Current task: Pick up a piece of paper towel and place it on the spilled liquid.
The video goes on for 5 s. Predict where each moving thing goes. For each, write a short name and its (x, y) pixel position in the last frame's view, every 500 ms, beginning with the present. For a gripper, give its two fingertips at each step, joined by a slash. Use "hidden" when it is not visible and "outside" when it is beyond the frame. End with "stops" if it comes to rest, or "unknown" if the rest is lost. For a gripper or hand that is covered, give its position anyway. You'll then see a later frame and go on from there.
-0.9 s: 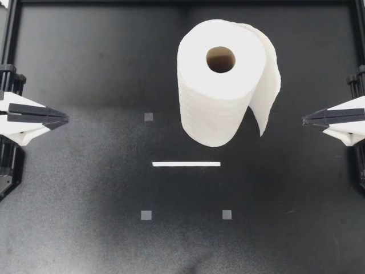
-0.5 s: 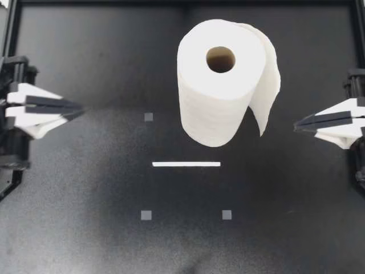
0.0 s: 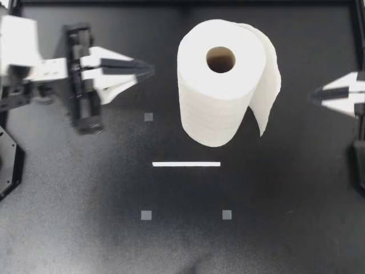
white paper towel sheet: (266, 79) (266, 79) (266, 79) (266, 79) (267, 78) (270, 77) (270, 81) (274, 83) (299, 64) (324, 45) (349, 26)
left gripper: (154, 67)/(154, 72) (194, 49)/(194, 53) (201, 52)/(200, 56) (204, 54)/(203, 58) (204, 55)/(203, 59) (205, 55)/(204, 59) (205, 55)/(205, 59) (202, 53)/(201, 56) stops
right gripper: (310, 94)/(310, 99) (318, 90)/(317, 94) (303, 96)/(288, 112) (289, 92)/(266, 113) (285, 71)/(263, 86) (272, 67)/(266, 71) (277, 68)/(275, 77) (296, 71)/(294, 75) outside outside outside

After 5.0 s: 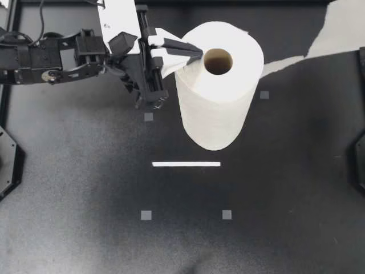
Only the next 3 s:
white paper towel sheet: (349, 26) (359, 17) (301, 43) (285, 45) (269, 48) (266, 49) (268, 53)
left gripper: (202, 51)/(202, 55) (203, 51)/(202, 55) (204, 51)/(203, 55) (195, 52)/(196, 61) (185, 52)/(188, 66) (171, 42)/(178, 69) (157, 36)/(164, 67)
right gripper: outside outside (315, 23)/(314, 26) (287, 13)/(286, 14) (259, 2)/(258, 2) (264, 0)/(256, 0) (281, 0)/(266, 0)

